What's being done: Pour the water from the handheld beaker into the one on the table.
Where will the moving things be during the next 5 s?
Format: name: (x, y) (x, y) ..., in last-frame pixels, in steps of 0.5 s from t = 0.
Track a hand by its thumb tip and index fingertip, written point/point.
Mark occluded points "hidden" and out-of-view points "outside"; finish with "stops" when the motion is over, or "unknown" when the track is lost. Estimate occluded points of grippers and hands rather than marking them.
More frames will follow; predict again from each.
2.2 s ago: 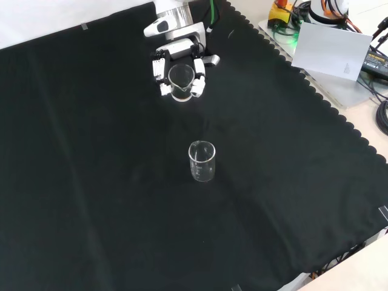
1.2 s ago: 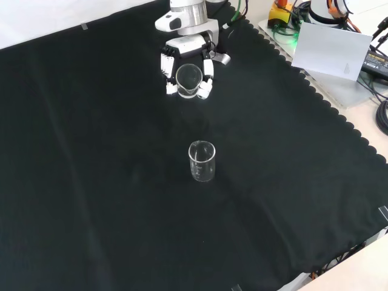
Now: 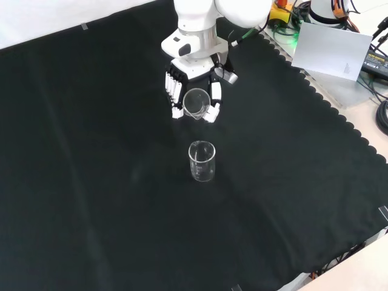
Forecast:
clear glass beaker: (196, 103) (198, 112) (196, 117) (195, 118) (197, 120) (199, 122) (201, 124) stops
white five-fingered robot hand: (207, 119)/(178, 116) (208, 128)/(178, 124) (206, 132)/(176, 127) (204, 133)/(175, 129) (206, 134)/(177, 131) (209, 136)/(179, 133) (210, 137)/(180, 135) stops

